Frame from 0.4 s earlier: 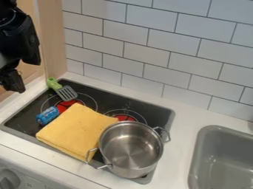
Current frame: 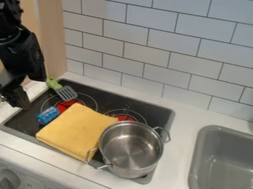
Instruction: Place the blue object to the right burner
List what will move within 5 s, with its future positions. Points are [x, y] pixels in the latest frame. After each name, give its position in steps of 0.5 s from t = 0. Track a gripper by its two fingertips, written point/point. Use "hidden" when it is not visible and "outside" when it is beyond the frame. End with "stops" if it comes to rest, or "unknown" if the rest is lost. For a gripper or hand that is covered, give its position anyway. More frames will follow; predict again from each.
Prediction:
blue toy can: [48, 116] [48, 116] [48, 116] [48, 116] [46, 110] [43, 103] [40, 93] [88, 86] [128, 97] [143, 112] [145, 114]
black robot gripper: [28, 109]/[16, 104] [32, 116]/[21, 109] [37, 122]/[26, 115] [41, 129]/[31, 120] [40, 124]/[31, 116] [38, 117]/[30, 111] [35, 107]/[28, 101] [82, 100]/[75, 94] [122, 110]/[114, 104] [137, 123]/[130, 117] [140, 125]/[133, 119]

